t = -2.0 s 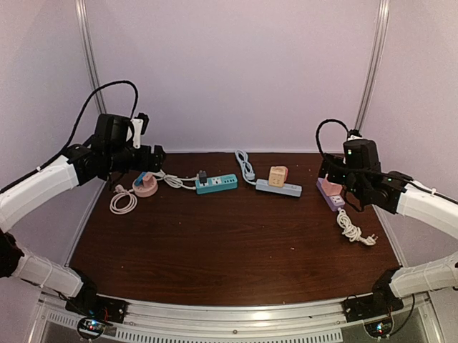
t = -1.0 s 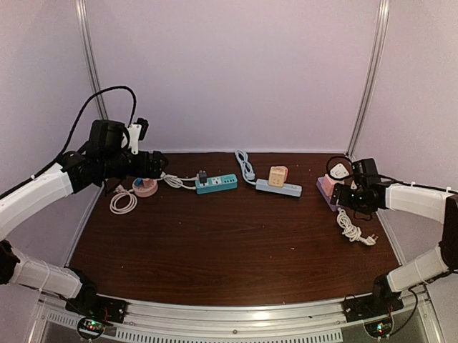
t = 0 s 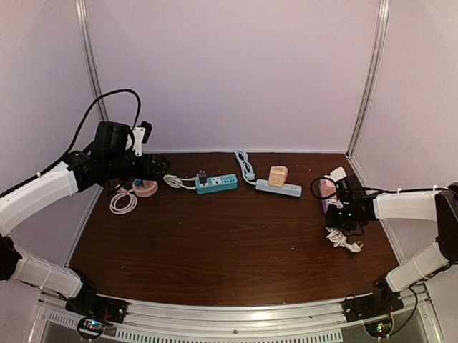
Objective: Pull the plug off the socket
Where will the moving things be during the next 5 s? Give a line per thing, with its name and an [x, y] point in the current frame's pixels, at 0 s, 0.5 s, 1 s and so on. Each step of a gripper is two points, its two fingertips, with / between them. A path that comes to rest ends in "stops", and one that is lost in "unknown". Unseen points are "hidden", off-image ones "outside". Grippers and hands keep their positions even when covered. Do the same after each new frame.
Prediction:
purple power strip: [328, 200] [298, 228] [283, 235] stops
pink cube socket adapter: [329, 189] [304, 209] [287, 221] [285, 223] stops
white plug adapter: [339, 175] [316, 201] [297, 212] hidden [292, 215] [291, 214] [290, 214] [290, 213] [289, 212] [291, 213] [292, 209]
robot's left gripper: [145, 162]/[170, 165] [153, 168]/[176, 170] [172, 176]/[194, 178] [192, 185]/[215, 187] [212, 191]/[234, 194] [244, 196]/[266, 201] [261, 202]/[283, 208] [258, 206]/[281, 212] stops
robot's right gripper: [325, 221]/[334, 223] [283, 252]/[291, 250] [267, 267]/[290, 260] [287, 218]/[309, 219] [286, 205]/[302, 208] [291, 206]/[303, 212] [292, 210]/[298, 214] [290, 210]/[293, 212] [290, 210]/[293, 212] [292, 210]/[294, 213] [294, 206]/[295, 209]

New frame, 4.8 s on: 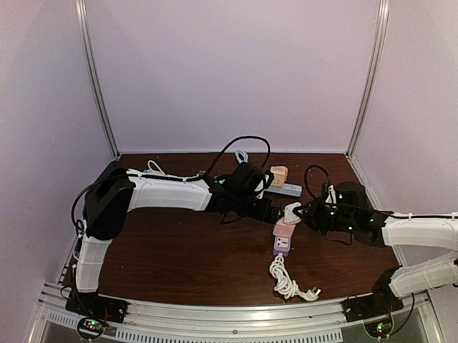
purple power strip: [283, 236] [283, 236] [283, 236] [283, 236] [283, 236] [283, 236] [283, 236] [282, 236] [279, 235] [273, 237] [261, 246]
pink cube socket adapter: [285, 224] [285, 224] [285, 224] [285, 223] [285, 223] [285, 223] [285, 223] [283, 224] [280, 223] [272, 226] [260, 238]
white plug adapter: [292, 213] [293, 200] [325, 190] [337, 214] [334, 223] stops
robot's left gripper: [258, 209]/[282, 215] [259, 208]/[282, 215] [263, 200]/[287, 207] [254, 193]/[279, 201] [250, 195]/[276, 204] [250, 197]/[275, 206] [260, 203]/[286, 213] [246, 206]/[273, 216] [216, 197]/[243, 202] [215, 202]/[240, 205] [222, 207]/[240, 202]
robot's right gripper: [293, 210]/[295, 213] [296, 196]/[297, 199] [325, 187]/[329, 189] [336, 209]/[340, 209] [329, 215]/[338, 215] [318, 213]/[332, 214] [303, 215]/[315, 220] [290, 209]/[306, 215] [270, 213]/[291, 216] [267, 219]/[284, 219] [250, 236]/[267, 229]

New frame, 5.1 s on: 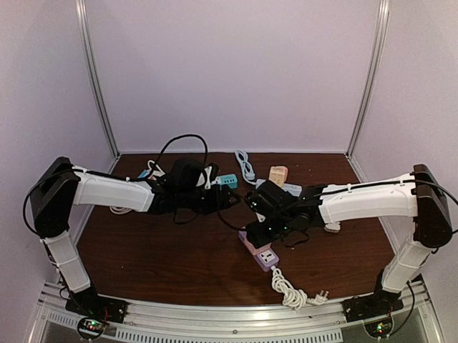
pink cube socket adapter: [257, 241] [257, 241] [256, 240] [257, 237] [258, 236] [258, 234] [258, 234] [259, 235] [261, 237] [265, 236] [261, 225]
robot's left gripper: [226, 205]/[240, 200] [240, 215]/[241, 214] [244, 227]/[244, 227] [244, 228]/[244, 228] [245, 227]/[245, 227] [250, 229]/[250, 229] [250, 229]/[250, 229] [251, 231]/[251, 231] [252, 232]/[252, 232] stops
robot's right gripper: [248, 238]/[265, 231] [246, 239]/[262, 231] [245, 237]/[261, 230] [246, 235]/[262, 226] [247, 233]/[263, 224] [249, 230]/[265, 223] [249, 229]/[265, 223] [250, 232]/[266, 224] [250, 235]/[265, 225] [255, 231]/[271, 224] [252, 219]/[269, 212]

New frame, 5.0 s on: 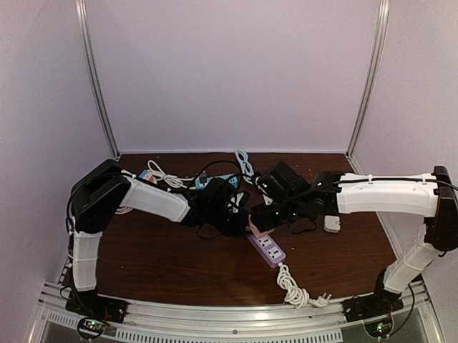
pink cube socket adapter: [261, 224] [295, 207] [296, 213] [297, 221] [299, 228] [306, 230] [309, 232] stops
light blue power strip: hidden [278, 188] [278, 188] [278, 188] [278, 188] [278, 188] [278, 188] [278, 188] [278, 188] [279, 190] [278, 205]
beige cube socket adapter: hidden [277, 177] [277, 177] [277, 177] [277, 177] [277, 177] [277, 177] [277, 177] [277, 177] [278, 180] [277, 195]
small pink plug: hidden [281, 173] [281, 173] [281, 173] [281, 173] [281, 173] [281, 173] hidden hidden hidden [276, 189]
robot's left gripper: [255, 234]/[255, 234] [254, 230]/[255, 230] [255, 207]/[257, 208] [250, 200]/[252, 200] [248, 202]/[251, 203] [247, 205]/[249, 205] [240, 202]/[244, 203] [221, 207]/[225, 208] [209, 206]/[213, 207] [205, 204]/[209, 205] [213, 207]/[218, 207]
robot's right gripper: [252, 219]/[269, 212] [288, 199]/[303, 201] [296, 204]/[307, 211] [292, 214]/[301, 222] [296, 219]/[306, 227] [304, 223]/[319, 232] [302, 200]/[319, 206] [276, 176]/[296, 180] [269, 168]/[289, 171] [271, 175]/[285, 176] [272, 197]/[287, 195]

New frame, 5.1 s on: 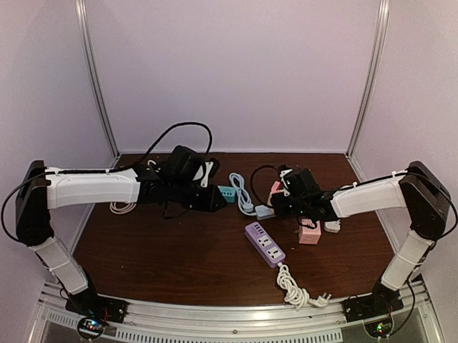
purple power strip: [265, 245] [263, 246] [260, 248] stops
light blue power strip: [278, 210] [273, 216] [269, 218] [265, 218] [261, 216] [262, 212] [261, 212] [260, 211] stops
beige cube socket adapter: [277, 199] [274, 209] [270, 211] [266, 211] [260, 210] hidden hidden hidden hidden hidden hidden
small pink plug: [276, 189] [270, 195] [265, 198] [260, 199] [254, 198] [252, 194] [251, 194] [250, 194] hidden hidden hidden
teal power strip with dark plug: [215, 191] [211, 201] [210, 201] [207, 201] [204, 201] [202, 201] stops
robot's left gripper: [221, 203]/[226, 204] [248, 200]/[254, 197] [259, 195]/[268, 191] [254, 197]/[269, 193] [246, 195]/[257, 195] [249, 196]/[253, 195] [247, 196]/[251, 195] [245, 194]/[249, 193] stops
robot's right gripper: [271, 201]/[286, 198] [268, 210]/[282, 205] [265, 213]/[278, 207] [259, 214]/[273, 207] [249, 213]/[264, 205] [247, 212]/[262, 203] stops

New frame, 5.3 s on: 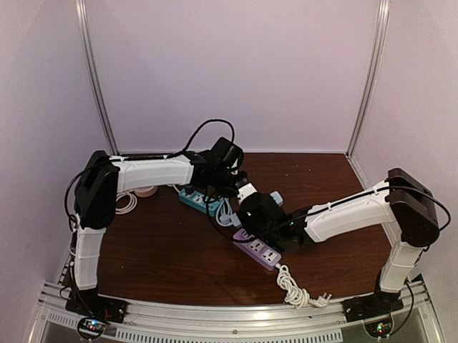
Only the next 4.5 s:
robot's left gripper: [242, 190]/[246, 190] [242, 189]/[245, 188] [243, 188]/[247, 187] [237, 189]/[241, 188] [239, 185]/[243, 184] [242, 187]/[246, 186] [243, 189]/[246, 186] [243, 188]/[246, 186] [243, 186]/[247, 184] [241, 181]/[245, 179]

